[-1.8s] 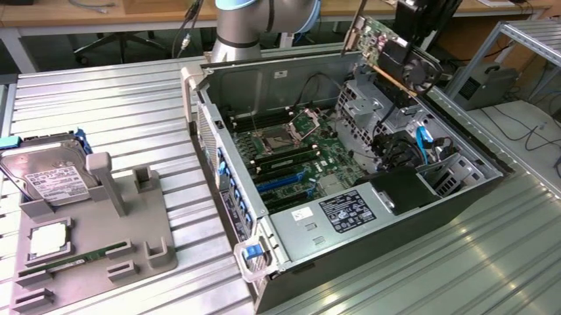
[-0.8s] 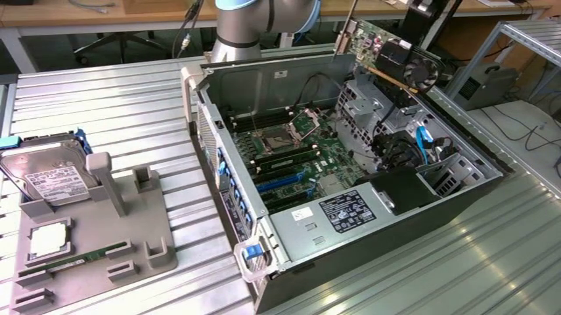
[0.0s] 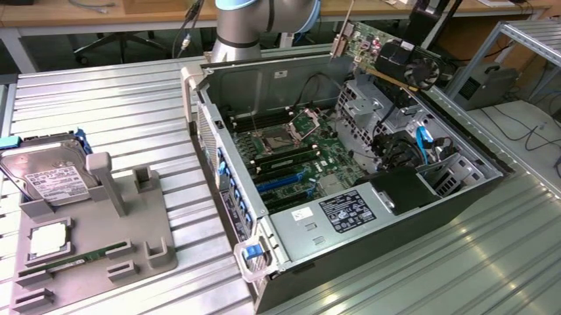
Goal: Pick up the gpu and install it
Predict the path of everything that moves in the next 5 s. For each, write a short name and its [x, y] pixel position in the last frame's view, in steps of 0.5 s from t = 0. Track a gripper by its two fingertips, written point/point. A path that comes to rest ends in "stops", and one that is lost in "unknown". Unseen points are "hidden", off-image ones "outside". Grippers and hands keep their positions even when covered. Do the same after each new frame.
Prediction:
graphics card: [393, 56] [391, 57] [390, 58] [388, 59] [388, 59] [387, 59] [386, 60] [384, 61] [380, 63] [375, 65] [371, 66]
black robot gripper: [409, 50]/[412, 44] [409, 50]/[410, 44] [409, 51]/[408, 44] [409, 52]/[407, 45] [409, 53]/[406, 45] [409, 53]/[405, 46] [409, 54]/[403, 47] [408, 55]/[401, 48] [403, 57]/[397, 50] [399, 58]/[393, 51] [394, 59]/[389, 52]

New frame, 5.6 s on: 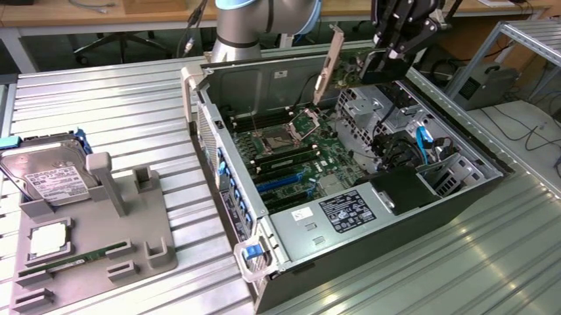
graphics card: [366, 68] [356, 72] [349, 76] [344, 78] [339, 81] [336, 84] [332, 87] [329, 89] [326, 92] [325, 96] [324, 99]
black robot gripper: [389, 61]/[384, 54] [380, 65]/[375, 58] [373, 68]/[369, 61] [368, 72]/[363, 65] [363, 75]/[359, 68] [359, 78]/[355, 71] [355, 80]/[351, 73] [350, 83]/[347, 76] [347, 86]/[344, 79] [345, 89]/[342, 82] [344, 92]/[340, 85]

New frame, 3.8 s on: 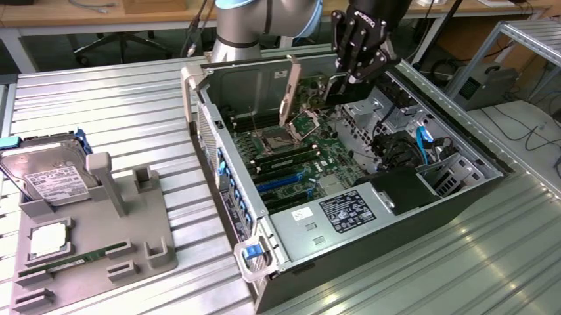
graphics card: [327, 91] [326, 94] [324, 97] [323, 101] [321, 103] [320, 105] [316, 106] [310, 110] [306, 117] [305, 122] [303, 126]
black robot gripper: [348, 85]/[345, 78] [346, 88]/[343, 81] [344, 91]/[341, 84] [342, 94]/[339, 87] [341, 96]/[337, 89] [339, 98]/[335, 91] [336, 99]/[332, 92] [330, 102]/[327, 95] [326, 109]/[323, 102] [323, 114]/[320, 107] [322, 118]/[319, 111]

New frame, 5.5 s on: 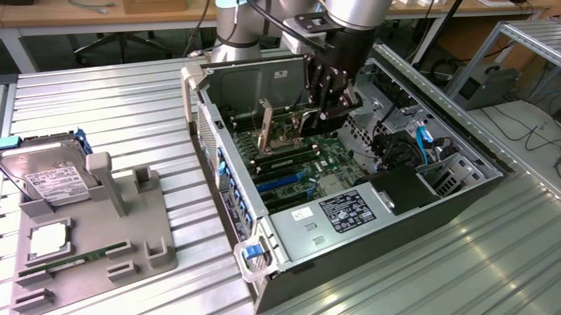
graphics card: [302, 128] [302, 130] [303, 133] [303, 136] [301, 140] [298, 144] [296, 149] [295, 150] [292, 152] stops
black robot gripper: [321, 120]/[318, 113] [321, 122]/[318, 115] [322, 125]/[319, 118] [322, 128]/[319, 121] [320, 133]/[317, 126] [318, 138]/[315, 131] [316, 143]/[313, 136] [314, 145]/[311, 138] [311, 147]/[308, 140] stops

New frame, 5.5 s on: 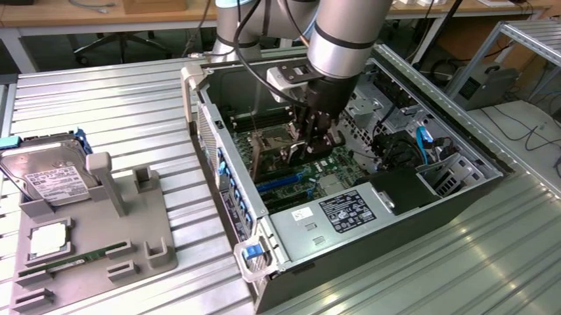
graphics card: [289, 155] [287, 157] [286, 158] [285, 158] [282, 159] [282, 159] [281, 160] [280, 161] stops
black robot gripper: [308, 151]/[305, 144] [305, 154]/[302, 147] [304, 156]/[301, 149] [303, 157]/[301, 150] [301, 157]/[298, 151] [300, 157]/[297, 151] [299, 158]/[297, 151] [298, 159]/[295, 152] stops

